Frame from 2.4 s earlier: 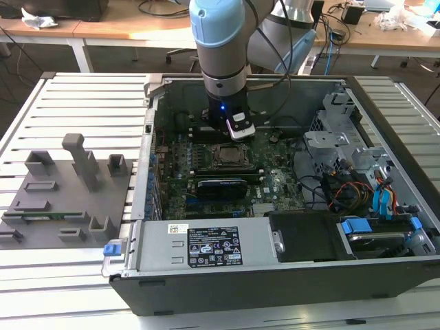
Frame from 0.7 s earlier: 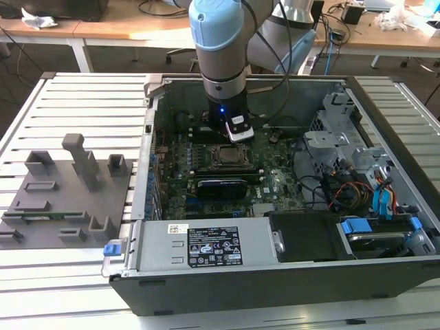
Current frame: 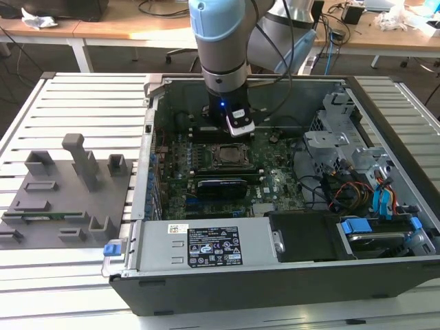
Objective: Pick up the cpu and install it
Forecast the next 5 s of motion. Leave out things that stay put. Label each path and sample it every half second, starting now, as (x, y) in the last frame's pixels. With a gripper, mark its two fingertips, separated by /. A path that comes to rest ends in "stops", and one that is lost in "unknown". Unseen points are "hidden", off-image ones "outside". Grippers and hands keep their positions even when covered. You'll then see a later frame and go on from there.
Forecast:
gripper: (234, 139)/(234, 138) (234, 142)/(234, 142) (235, 149)/(235, 149) (232, 150)/(232, 150) (230, 150)/(230, 150) (230, 150)/(230, 150) (230, 152)/(230, 152) (231, 154)/(230, 154) (231, 149)/(231, 149) stops

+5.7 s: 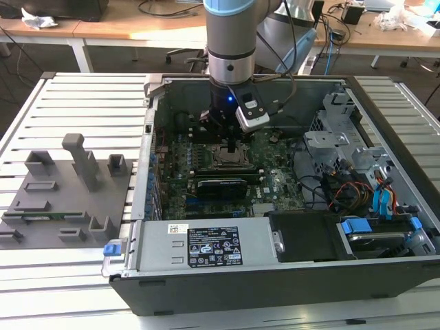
thin metal CPU socket lever: (243, 157) (242, 158) (241, 158) (241, 159) (240, 159) (238, 161) (236, 162) (235, 163) (233, 164) stops
gripper: (232, 151)/(231, 151) (232, 154)/(232, 154) (232, 156)/(232, 156) (232, 158)/(232, 158) (233, 160)/(232, 160) (230, 161)/(230, 161) (227, 163)/(226, 163) (226, 164)/(225, 164) (224, 167)/(224, 167) (221, 168)/(220, 168) (219, 169)/(218, 169)

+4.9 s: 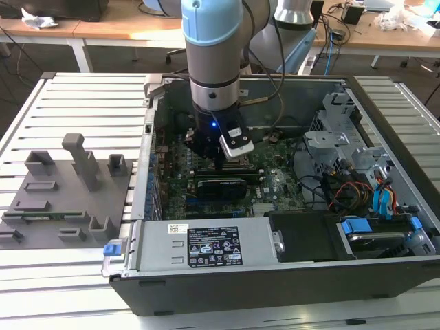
gripper: (219, 169)/(219, 169) (217, 167)/(217, 167) (216, 168)/(215, 168) (215, 168)/(215, 168) (215, 168)/(214, 168) (213, 168)/(213, 168) (212, 167)/(211, 167) (210, 167)/(210, 167) (210, 162)/(210, 162) (213, 163)/(212, 163) (224, 163)/(224, 163)

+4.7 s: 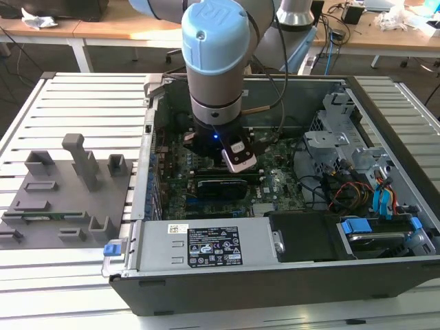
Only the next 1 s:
gripper: (217, 163)/(217, 163) (227, 162)/(227, 162) (229, 155)/(229, 155)

